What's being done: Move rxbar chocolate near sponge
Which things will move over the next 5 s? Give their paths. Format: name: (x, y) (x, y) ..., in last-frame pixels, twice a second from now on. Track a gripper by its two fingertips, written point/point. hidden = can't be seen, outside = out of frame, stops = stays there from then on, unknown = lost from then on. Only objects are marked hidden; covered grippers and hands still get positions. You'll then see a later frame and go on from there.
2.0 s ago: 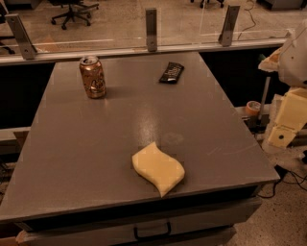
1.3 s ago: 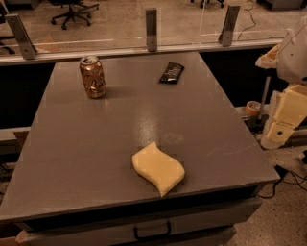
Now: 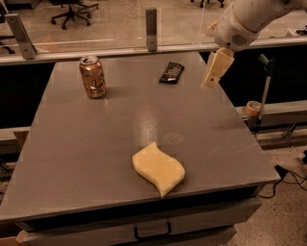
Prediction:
robot gripper with yellow fingers: (204, 88)/(205, 33) (198, 88)/(204, 39) (188, 86)/(199, 44) (175, 82)/(191, 49) (164, 81)/(183, 53) (158, 81)/(177, 57) (158, 80)/(174, 62) (161, 77)/(169, 68) (162, 77)/(169, 69) (162, 77)/(169, 70) (164, 75)/(170, 67)

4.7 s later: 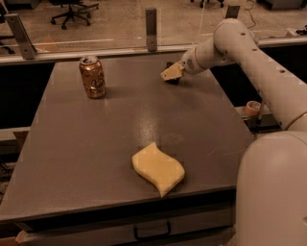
black RXBAR chocolate bar: (173, 74) (174, 69) (175, 64) (176, 65) (180, 74) (181, 86) (182, 91) (185, 105) (184, 121) (183, 134) (181, 143)
robot gripper with yellow fingers: (163, 77)/(169, 70) (164, 74)/(170, 66) (166, 71)/(171, 61) (169, 73)/(173, 60) (173, 83)/(177, 66) (175, 96)/(177, 76) (176, 101)/(177, 81) (180, 117)/(178, 94) (180, 134)/(176, 109) (180, 149)/(173, 122) (180, 157)/(170, 129)

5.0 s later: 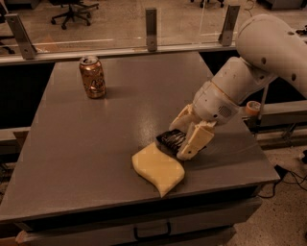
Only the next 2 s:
black RXBAR chocolate bar: (181, 143) (184, 154) (185, 158) stops
robot gripper with yellow fingers: (180, 157)/(170, 129) (189, 164)/(171, 127) (202, 155)/(181, 109) (221, 132)/(206, 76) (249, 94)/(248, 29)

